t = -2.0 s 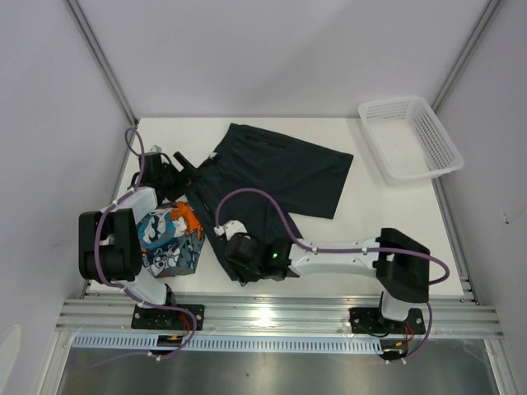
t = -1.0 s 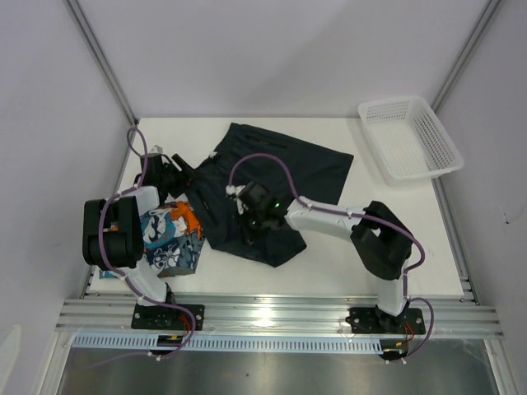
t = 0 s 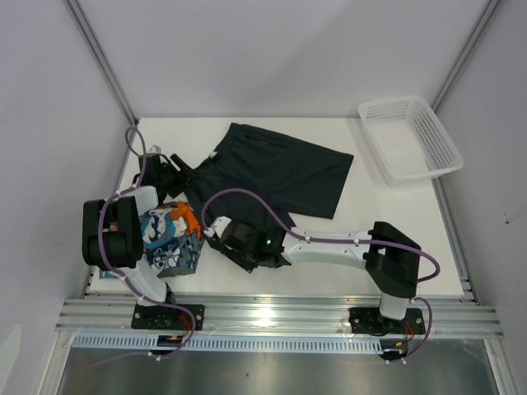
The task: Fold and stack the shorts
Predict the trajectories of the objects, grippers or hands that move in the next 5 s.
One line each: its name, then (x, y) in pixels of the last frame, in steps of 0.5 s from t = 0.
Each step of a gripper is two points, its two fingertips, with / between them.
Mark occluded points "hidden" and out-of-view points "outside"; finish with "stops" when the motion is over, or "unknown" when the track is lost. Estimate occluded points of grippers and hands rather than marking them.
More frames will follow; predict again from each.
robot's left gripper: (187, 186)/(199, 174) (184, 184)/(197, 172) (184, 184)/(196, 172) (183, 184)/(196, 172) (183, 182)/(195, 170) (183, 182)/(195, 170) (183, 182)/(195, 170) (183, 182)/(195, 170) (181, 190)/(193, 177) (186, 185)/(190, 181) (189, 183)/(189, 183)
robot's right gripper: (244, 261)/(249, 252) (251, 266)/(257, 254) (253, 256)/(253, 256) (246, 254)/(246, 254) (247, 257)/(252, 250) (247, 256)/(255, 246) (252, 252)/(253, 251) (243, 259)/(243, 259) (237, 279)/(237, 279) (241, 286)/(241, 286) (243, 295)/(243, 295)

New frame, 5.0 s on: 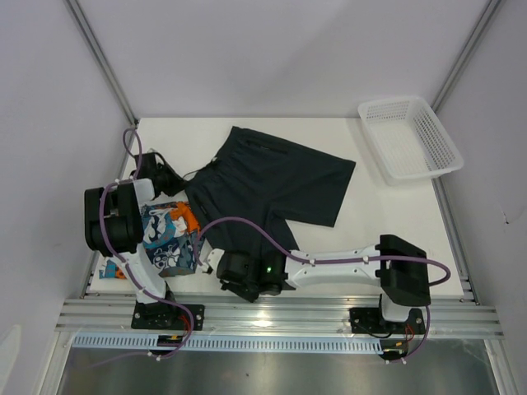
dark navy shorts: (263, 195) (266, 205) (264, 204) (258, 201) (259, 194) (261, 188) (263, 185) stops
robot's left gripper: (189, 184)/(189, 184) (185, 178)/(185, 178) (178, 165)/(178, 165) (173, 154)/(173, 154) (178, 141)/(178, 141) (191, 133)/(191, 133) (201, 133)/(201, 133) (204, 139)/(208, 117) (194, 129)/(204, 108) (192, 155)/(207, 138) (194, 166)/(210, 151)
robot's right gripper: (243, 292)/(243, 292) (246, 299)/(246, 299) (253, 285)/(253, 285) (297, 212)/(297, 212) (312, 189)/(312, 189) (320, 175)/(320, 175) (325, 170)/(325, 170) (331, 174)/(331, 174) (333, 174)/(349, 181) (322, 184)/(338, 192) (305, 206)/(315, 210)

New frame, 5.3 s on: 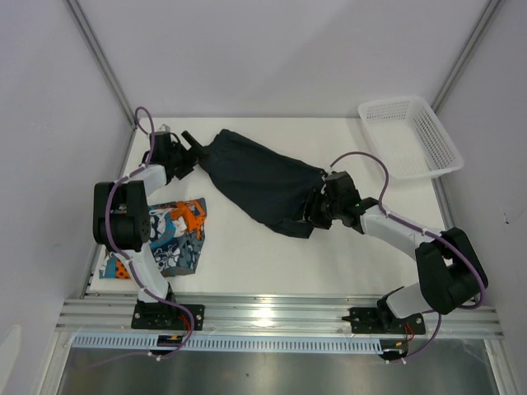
dark navy shorts: (265, 182) (265, 182) (265, 182) (266, 183) (272, 188) (272, 188) (272, 188) (271, 189) (275, 195) (287, 207) (289, 210)
robot's left gripper: (194, 168)/(209, 153) (191, 167)/(208, 152) (190, 167)/(207, 152) (189, 168)/(206, 153) (188, 170)/(205, 155) (192, 173)/(208, 158) (200, 169)/(213, 153) (204, 159)/(207, 156) (207, 168)/(207, 168) (206, 185)/(221, 172) (205, 186)/(220, 172)
robot's right gripper: (294, 218)/(305, 223) (295, 223)/(307, 228) (296, 229)/(304, 232) (301, 235)/(301, 235) (305, 250)/(305, 250) (307, 250)/(308, 250) (304, 246)/(315, 250) (304, 235)/(317, 239) (292, 201)/(303, 205) (277, 195)/(277, 195) (242, 182)/(242, 182)

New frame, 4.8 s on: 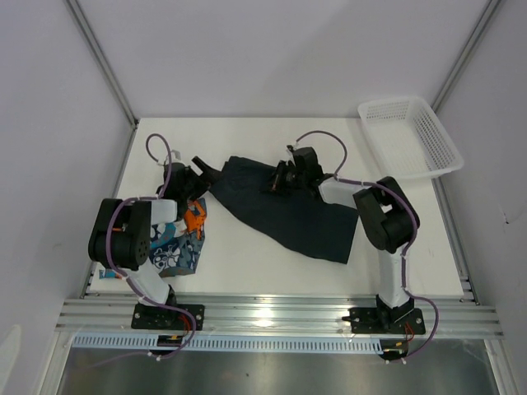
robot's left gripper: (205, 186)/(220, 173) (203, 185)/(217, 171) (206, 185)/(219, 170) (213, 183)/(226, 170) (213, 185)/(228, 173) (209, 191)/(225, 178) (207, 194)/(224, 181) (219, 190)/(229, 183) (227, 189)/(231, 185) (225, 192)/(228, 190) (217, 203)/(235, 191)
robot's right gripper: (260, 190)/(260, 190) (227, 184)/(227, 184) (221, 194)/(221, 194) (225, 193)/(225, 193) (232, 184)/(232, 184) (250, 204)/(250, 204) (250, 209)/(250, 209) (250, 209)/(250, 209) (251, 209)/(251, 209) (263, 207)/(263, 207) (265, 199)/(265, 199)

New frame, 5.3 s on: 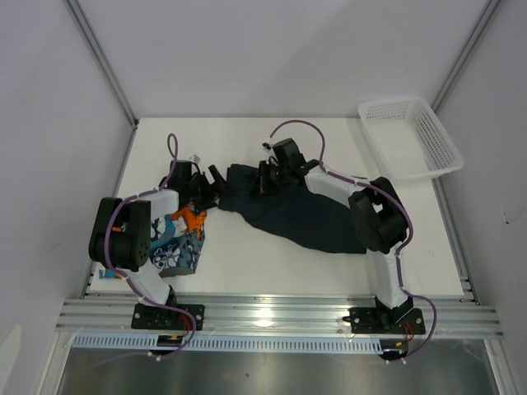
dark navy shorts: (299, 210) (298, 210) (298, 210) (298, 210) (299, 212) (296, 211) (291, 207) (288, 209) (287, 212) stops
robot's left gripper: (218, 204)/(235, 192) (221, 204)/(237, 191) (225, 201)/(240, 188) (229, 196)/(238, 187) (235, 192)/(237, 191) (230, 184)/(232, 183) (236, 179)/(238, 179) (245, 173)/(248, 174) (264, 179)/(267, 180) (273, 179)/(276, 180) (269, 178)/(271, 179)
robot's right gripper: (251, 195)/(251, 195) (246, 209)/(246, 209) (247, 209)/(247, 209) (247, 210)/(247, 210) (249, 210)/(249, 210) (271, 213)/(271, 213) (284, 217)/(284, 217) (266, 215)/(266, 215) (262, 214)/(262, 214) (258, 213)/(258, 213) (269, 187)/(274, 189)

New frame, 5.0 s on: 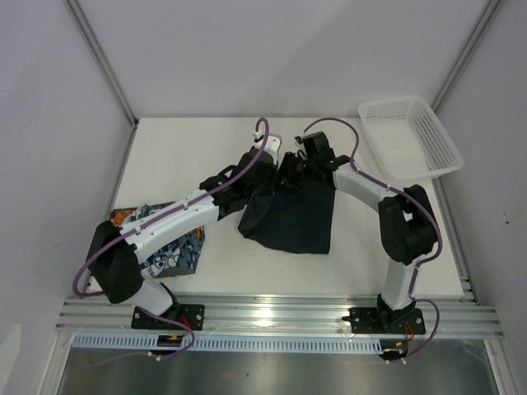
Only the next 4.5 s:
dark navy shorts: (289, 213) (292, 213) (295, 212) (297, 211) (297, 212) (296, 213) (296, 214) (296, 214) (296, 214) (302, 219)
robot's left gripper: (269, 178)/(271, 179) (271, 178)/(274, 179) (282, 179)/(284, 180) (301, 190)/(304, 191) (315, 205)/(317, 207) (303, 200)/(328, 210) (285, 181)/(308, 184) (281, 190)/(303, 193) (272, 175)/(292, 174) (266, 177)/(286, 176)
robot's right gripper: (269, 187)/(274, 189) (326, 201)/(331, 203) (330, 214)/(332, 215) (332, 218)/(332, 218) (330, 218)/(330, 218) (332, 218)/(333, 219) (331, 204)/(343, 214) (331, 209)/(331, 209) (295, 211)/(295, 211) (284, 231)/(284, 231)

